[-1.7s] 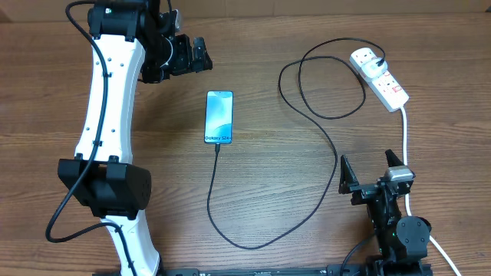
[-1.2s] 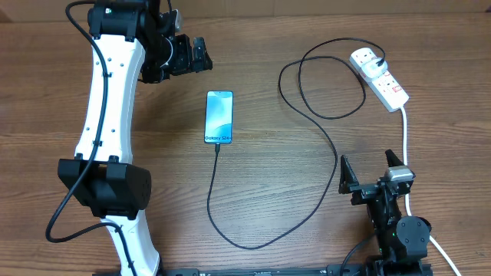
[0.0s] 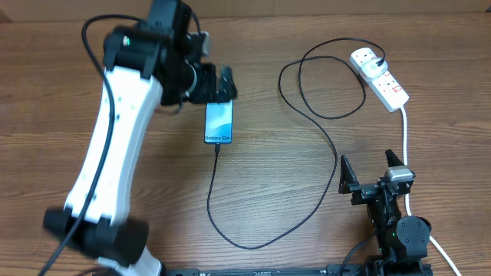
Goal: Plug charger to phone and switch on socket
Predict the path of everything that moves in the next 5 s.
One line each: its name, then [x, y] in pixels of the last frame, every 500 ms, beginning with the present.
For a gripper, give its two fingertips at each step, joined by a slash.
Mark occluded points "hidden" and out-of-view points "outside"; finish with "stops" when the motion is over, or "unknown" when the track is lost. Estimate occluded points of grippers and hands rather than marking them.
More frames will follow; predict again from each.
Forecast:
robot's left gripper: [192, 98]/[233, 96] [161, 106]/[208, 109] [127, 152]/[172, 146] [125, 169]/[168, 163] [128, 180]/[171, 178] [139, 164]/[181, 170] [134, 165]/[177, 169] [118, 164]/[162, 160] [118, 158]/[161, 155] [115, 158]/[158, 152] [123, 164]/[165, 160]

